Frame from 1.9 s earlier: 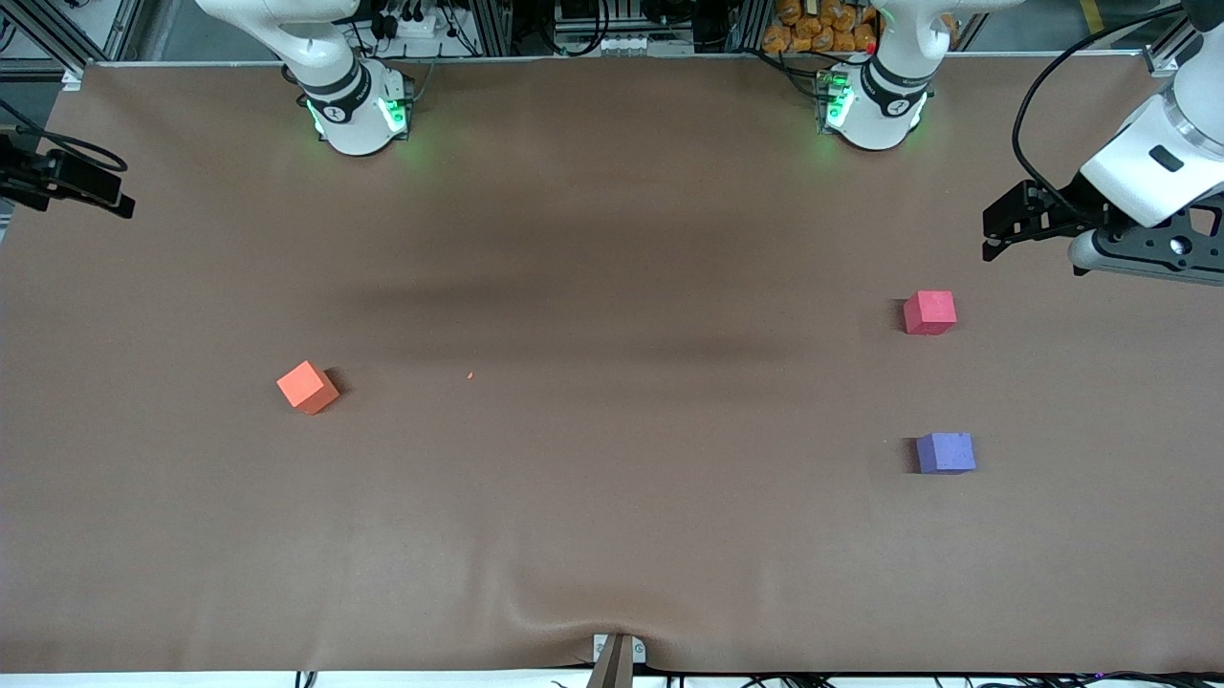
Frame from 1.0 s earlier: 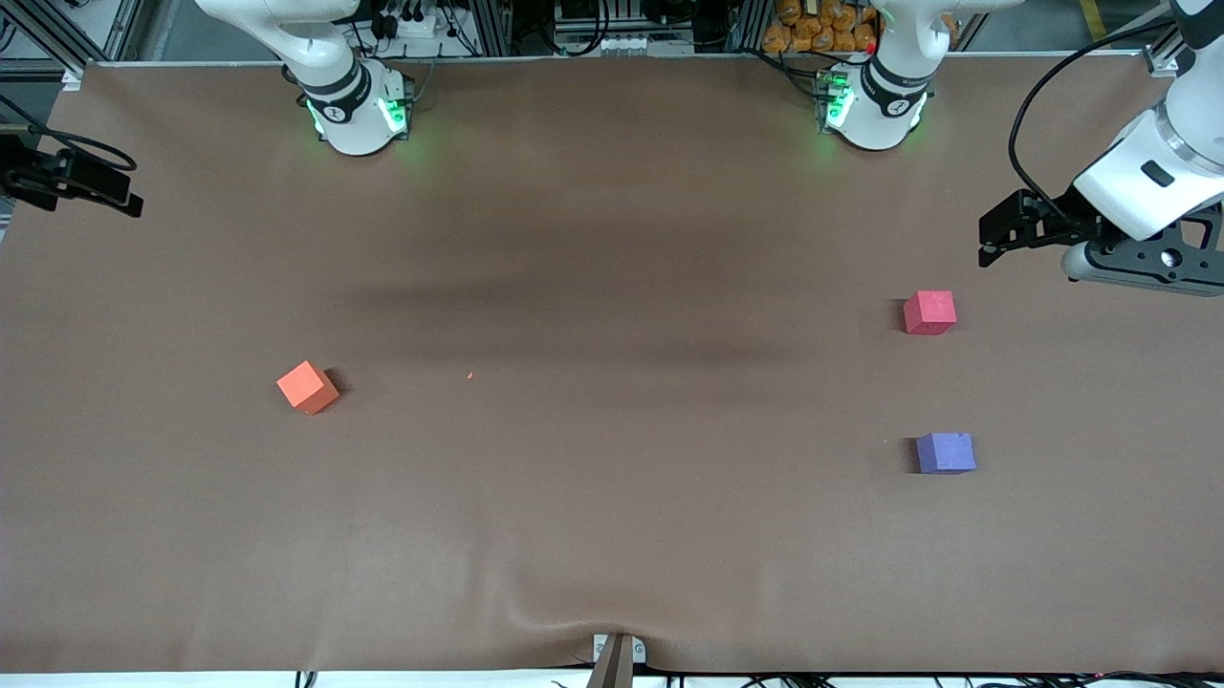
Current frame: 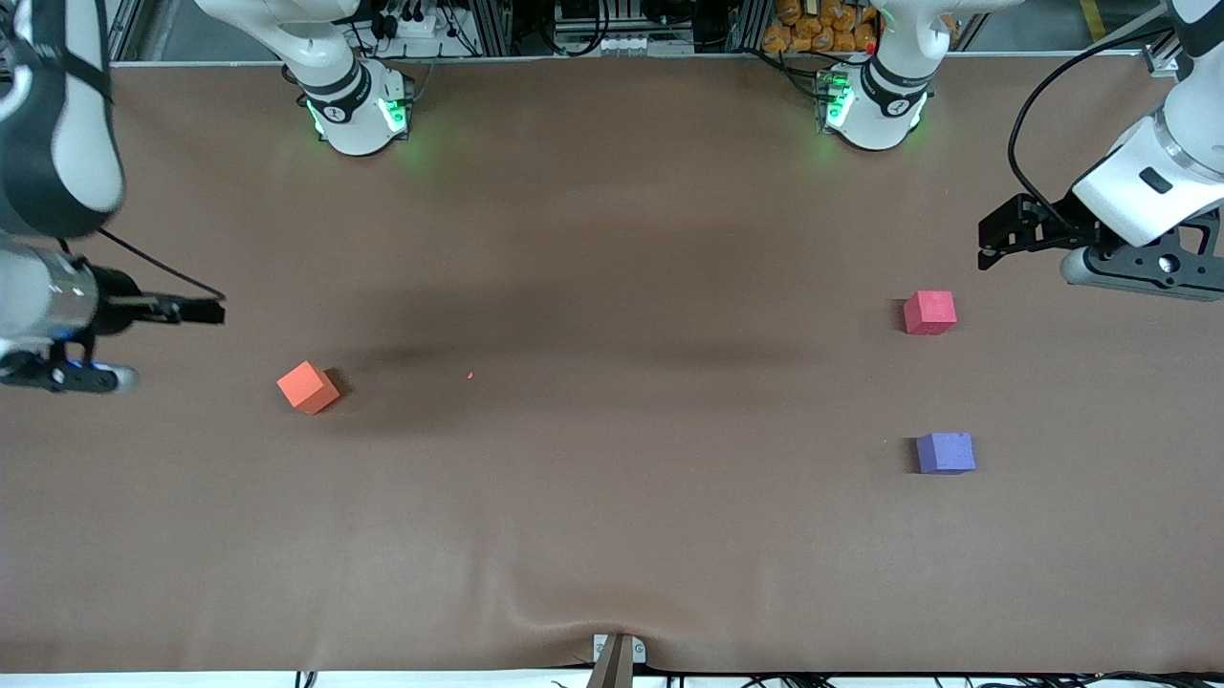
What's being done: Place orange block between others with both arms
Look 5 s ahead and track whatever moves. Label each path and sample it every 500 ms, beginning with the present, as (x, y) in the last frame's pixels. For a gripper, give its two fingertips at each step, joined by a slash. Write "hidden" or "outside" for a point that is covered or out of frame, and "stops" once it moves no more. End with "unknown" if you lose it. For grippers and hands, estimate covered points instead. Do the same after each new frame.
orange block: (308, 388) (308, 388) (308, 388) (308, 388) (308, 388) (308, 388) (309, 391) (317, 409) (401, 401) (496, 369) (560, 341)
robot's left gripper: (983, 264)/(1065, 276) (991, 267)/(1072, 277) (991, 268)/(1072, 278) (992, 270)/(1073, 280) (992, 270)/(1073, 280) (992, 270)/(1073, 280) (992, 270)/(1073, 280) (989, 273)/(1070, 284) (988, 276)/(1068, 286) (985, 277)/(1064, 288) (966, 290)/(1041, 301)
robot's right gripper: (157, 313)/(222, 318) (223, 352)/(279, 354) (257, 382)/(309, 370) (270, 391)/(318, 370) (277, 398)/(324, 376) (275, 403)/(321, 379) (285, 398)/(322, 379) (286, 418)/(314, 405) (382, 404)/(412, 399) (482, 361)/(511, 363) (543, 334)/(572, 335)

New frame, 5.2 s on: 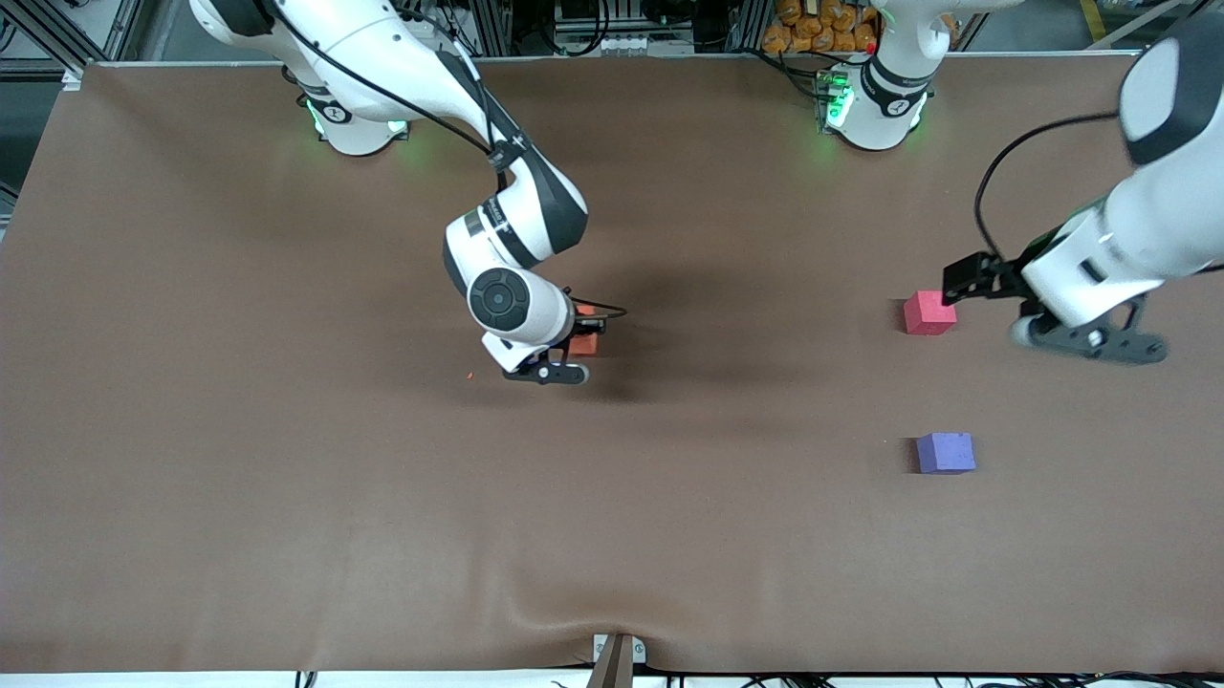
robot's left gripper: (946, 300)/(1018, 312) (914, 338)/(974, 346) (905, 341)/(964, 351) (855, 334)/(916, 344) (821, 337)/(882, 346) (805, 341)/(865, 350) (752, 333)/(811, 340) (707, 335)/(766, 337) (662, 333)/(720, 332) (624, 353)/(681, 349) (600, 358)/(656, 353)
robot's right gripper: (562, 326)/(590, 327) (576, 318)/(616, 319) (567, 331)/(616, 333) (512, 342)/(564, 350) (373, 304)/(428, 316) (252, 286)/(315, 290) (132, 288)/(204, 282) (88, 283)/(167, 277) (84, 281)/(162, 275) (75, 278)/(153, 274) (75, 277)/(152, 273)

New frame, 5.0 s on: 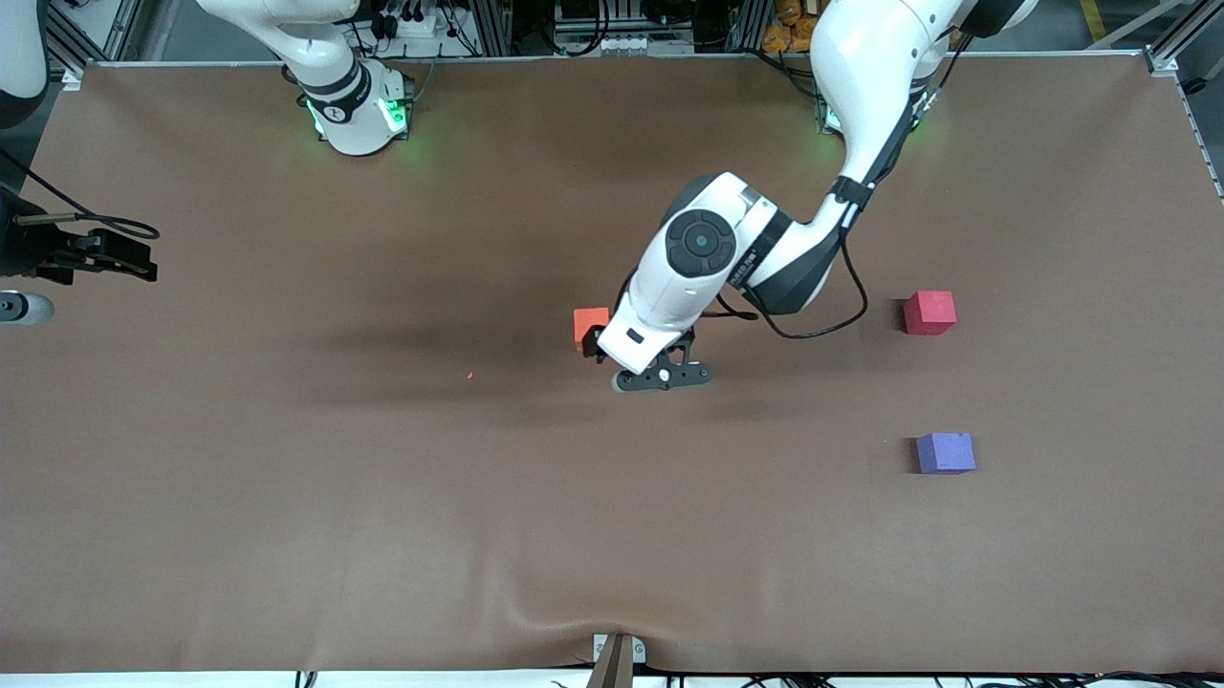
robot's left gripper: (599, 358)/(654, 353) (569, 357)/(623, 353) (565, 359)/(616, 356) (572, 347)/(622, 343) (574, 347)/(625, 343) (577, 347)/(627, 343) (576, 330)/(625, 324) (598, 322)/(648, 313) (560, 315)/(611, 311) stops

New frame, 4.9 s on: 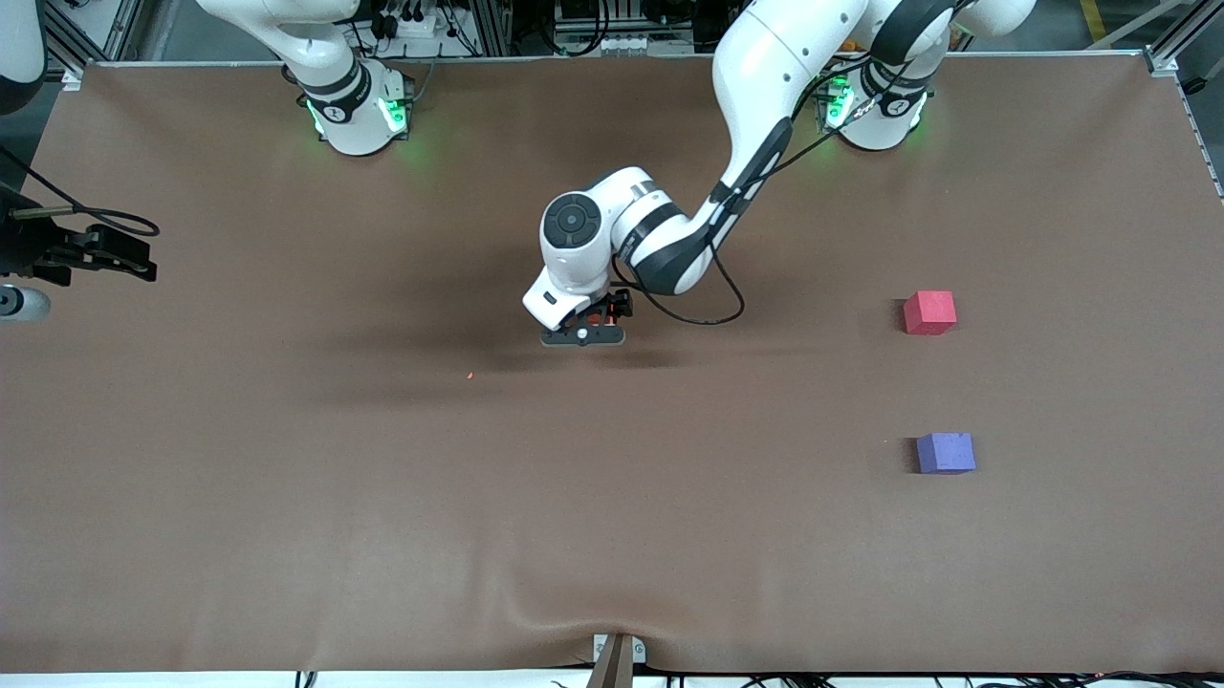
orange block: (593, 321) (593, 321) (584, 312) (579, 308) (638, 333) (800, 362) (968, 392) (983, 382) (964, 378) (956, 375) (954, 375)
robot's left gripper: (562, 319)/(611, 318) (565, 321)/(613, 321) (566, 317)/(605, 317) (567, 313)/(596, 313) (625, 340)/(654, 335) (758, 383)/(792, 374) (954, 399)/(990, 392) (983, 385)/(1014, 379) (950, 382)/(979, 376) stops

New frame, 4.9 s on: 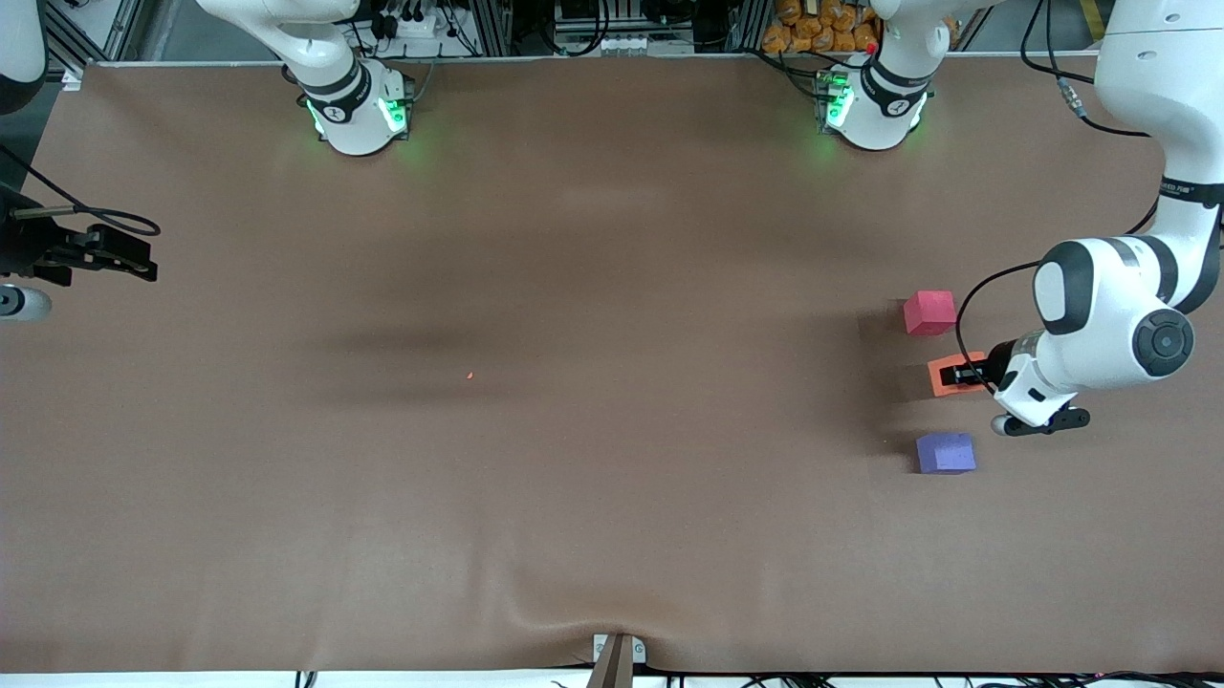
robot's left gripper: (945, 378)/(973, 374) (932, 379)/(959, 375) (927, 382)/(953, 379) (924, 385)/(963, 381) (918, 391)/(965, 386) (940, 388)/(992, 382) (1019, 354)/(1086, 348) (1074, 218)/(1157, 213) (1054, 217)/(1135, 214) stops
robot's right gripper: (73, 278)/(152, 273) (73, 278)/(152, 273) (73, 278)/(152, 273) (72, 278)/(151, 273) (62, 278)/(142, 273) (61, 277)/(142, 273) (65, 277)/(146, 272) (70, 264)/(152, 257) (53, 259)/(136, 253) stops

